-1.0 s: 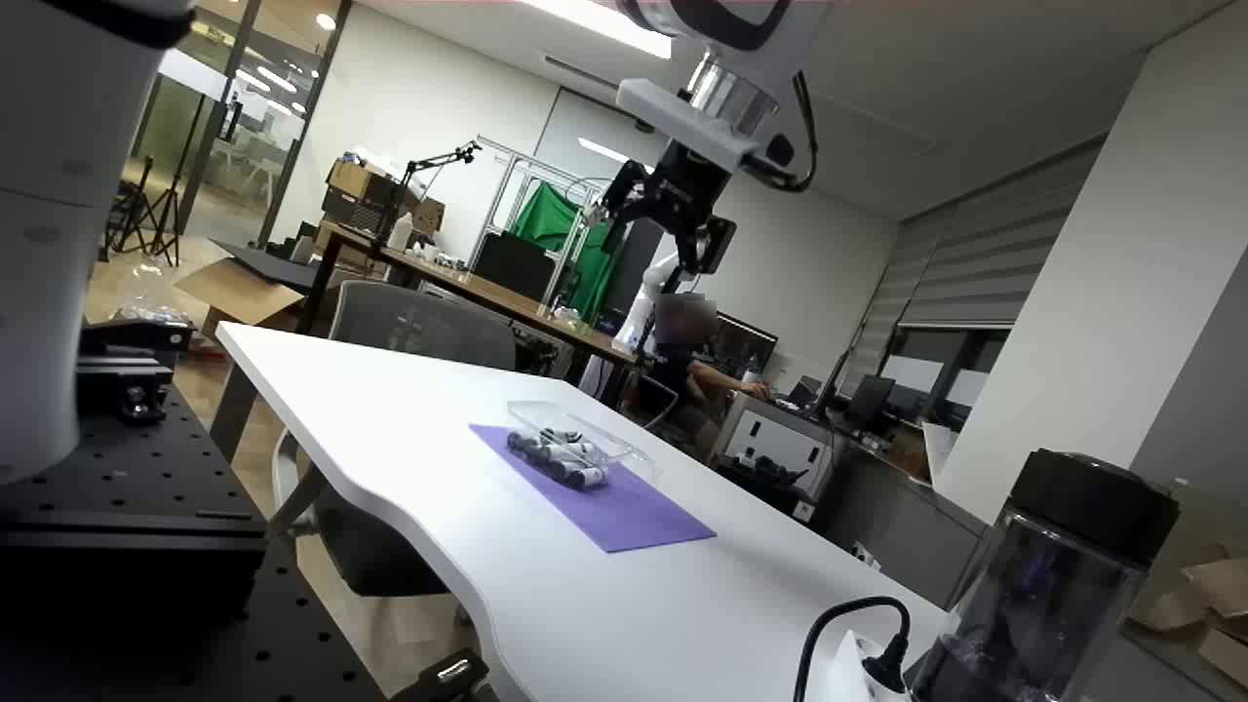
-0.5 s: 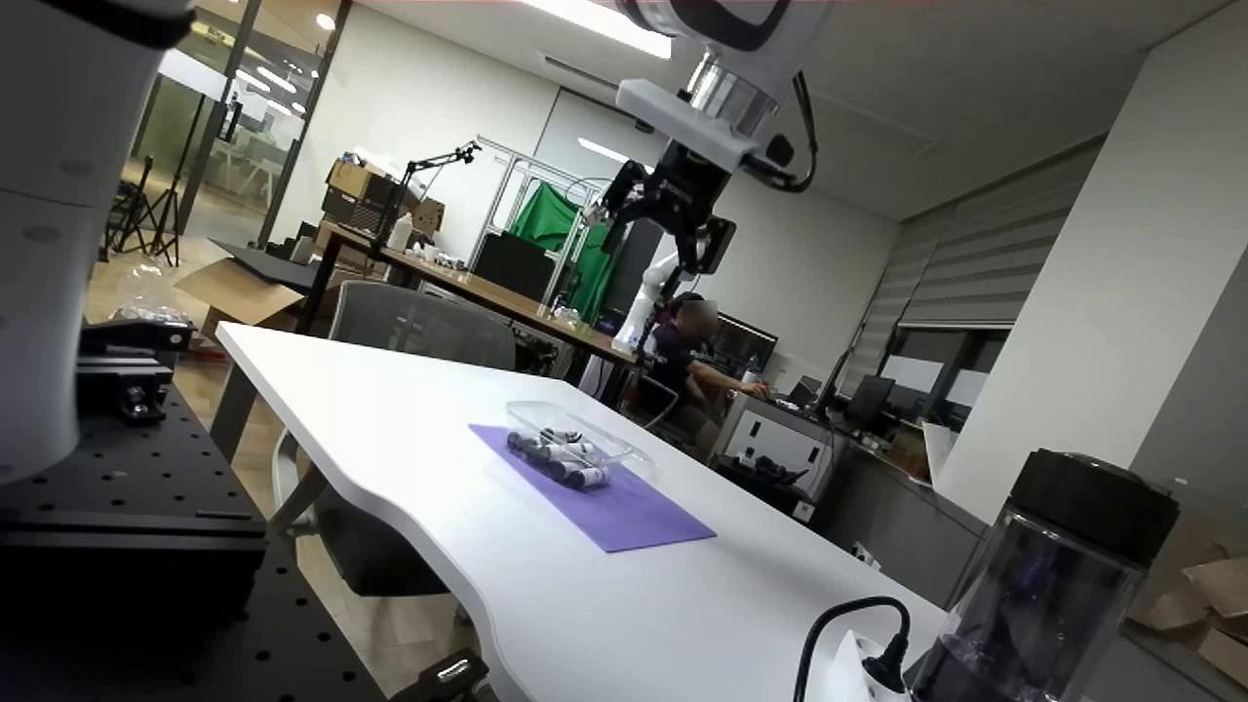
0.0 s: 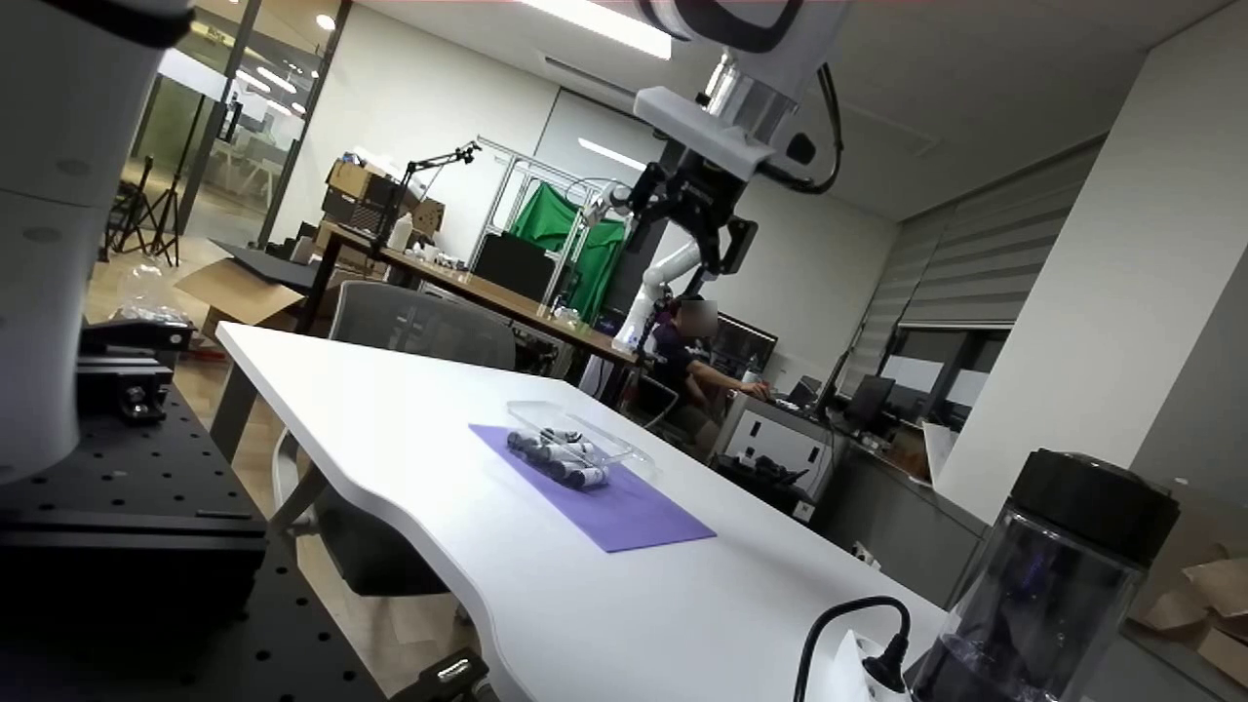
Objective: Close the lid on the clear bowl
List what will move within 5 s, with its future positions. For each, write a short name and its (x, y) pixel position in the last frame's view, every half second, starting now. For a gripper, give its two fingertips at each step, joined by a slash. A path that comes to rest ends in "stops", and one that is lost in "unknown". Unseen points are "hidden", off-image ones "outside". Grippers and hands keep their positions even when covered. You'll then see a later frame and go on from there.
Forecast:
clear plastic lid: (612, 445) (612, 445) (612, 445) (612, 445) (612, 445) (612, 445) (612, 445) (612, 442) (612, 424) (610, 390) (607, 377)
gripper: (690, 294)/(637, 255) (758, 343)/(711, 301) (762, 434)/(722, 391) (762, 446)/(724, 403) (752, 467)/(716, 423) (692, 486)/(673, 436) (650, 484)/(642, 433) (636, 475)/(636, 424) (639, 442)/(643, 394) (623, 397)/(638, 351) (632, 356)/(650, 309)

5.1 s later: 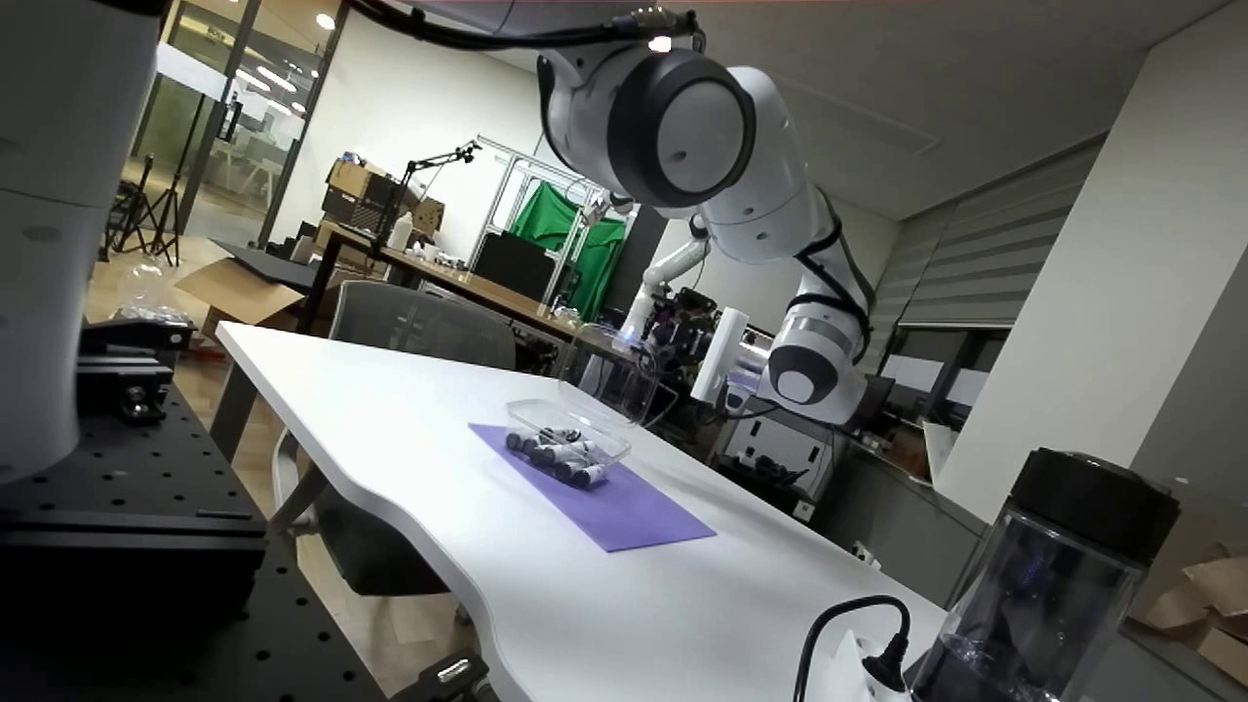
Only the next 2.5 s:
clear plastic lid: (606, 376) (606, 375) (593, 386) (567, 427) stops
gripper: (633, 349)/(651, 301) (632, 339)/(649, 290) (636, 384)/(642, 332) (656, 382)/(644, 329) (698, 358)/(662, 311) (753, 363)/(709, 327)

